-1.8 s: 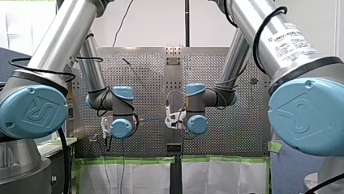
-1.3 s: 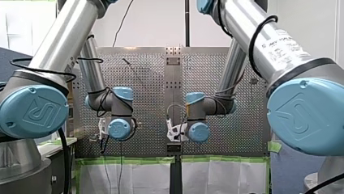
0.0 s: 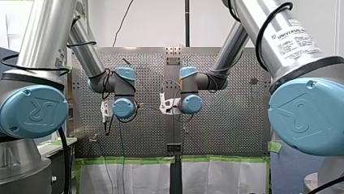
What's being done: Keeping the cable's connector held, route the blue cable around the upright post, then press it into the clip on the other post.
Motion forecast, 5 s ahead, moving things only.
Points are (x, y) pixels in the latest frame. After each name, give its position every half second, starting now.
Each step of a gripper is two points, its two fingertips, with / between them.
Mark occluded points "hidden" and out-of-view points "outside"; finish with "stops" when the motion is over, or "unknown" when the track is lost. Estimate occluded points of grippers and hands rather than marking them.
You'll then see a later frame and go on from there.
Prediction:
blue cable: (124, 139) (124, 130) (125, 124) (125, 119) (122, 114) (119, 112) (117, 115) (114, 118) (111, 121) (112, 124) (119, 128)
left gripper: (143, 105)/(143, 108) (145, 83)/(145, 85) (141, 66)/(141, 69) (136, 50)/(136, 53) (132, 43)/(132, 45) (128, 42)/(127, 44) (125, 46)/(124, 48) (123, 51)/(122, 53) (121, 55)/(120, 57) (121, 62)/(121, 64) (121, 70)/(120, 71)
right gripper: (178, 104)/(178, 107) (177, 83)/(177, 86) (176, 68)/(176, 71) (174, 61)/(174, 65) (171, 52)/(171, 55) (168, 48)/(168, 52) (166, 51)/(166, 54) (165, 53)/(165, 57) (164, 56)/(164, 59) (164, 63)/(164, 66) (167, 72)/(167, 75)

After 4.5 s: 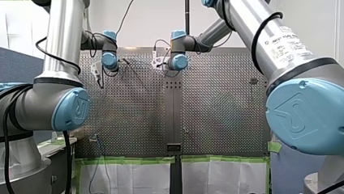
blue cable: (112, 124) (119, 128) (129, 131) (128, 125) (129, 123) (130, 121) (129, 120) stops
left gripper: (121, 62)/(121, 64) (121, 70)/(120, 71) (121, 78)/(119, 79) stops
right gripper: (164, 63)/(164, 66) (167, 72)/(167, 75) (167, 78)/(167, 81) (168, 91)/(168, 94) (170, 105)/(170, 109) (172, 121)/(173, 124) (175, 135)/(176, 139) (180, 144)/(181, 147) (186, 148)/(186, 151) (190, 148)/(191, 151) (193, 143)/(194, 147)

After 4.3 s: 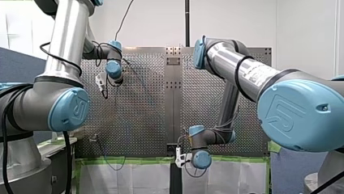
left gripper: (120, 80)/(118, 81) (120, 80)/(118, 81) (120, 80)/(118, 81) (120, 80)/(118, 81) (121, 80)/(119, 81) (121, 82)/(119, 83) (119, 85)/(117, 87) (117, 85)/(115, 87) (118, 82)/(116, 84) (120, 79)/(118, 81) (121, 74)/(119, 77)
right gripper: (189, 150)/(190, 153) (192, 145)/(193, 148) (195, 140)/(195, 144) (198, 136)/(198, 139) (200, 132)/(200, 135) stops

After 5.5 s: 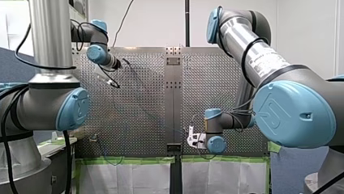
left gripper: (123, 67)/(121, 70) (124, 60)/(121, 63) (122, 54)/(119, 56) (121, 50)/(118, 52) (122, 56)/(120, 58) (119, 59)/(116, 60) (113, 60)/(110, 61) (113, 60)/(110, 61) (121, 62)/(118, 62) (133, 64)/(130, 65) (139, 74)/(136, 75)

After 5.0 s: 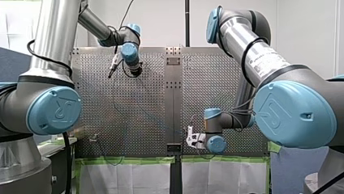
left gripper: (139, 74)/(136, 75) (139, 76)/(136, 76) (137, 80)/(134, 81) (136, 86)/(133, 86) (135, 91)/(132, 91) (137, 99)/(134, 99) (139, 108)/(136, 108) (143, 114)/(140, 115) (148, 119)/(146, 120) (155, 125)/(152, 126) (163, 130)/(160, 131)

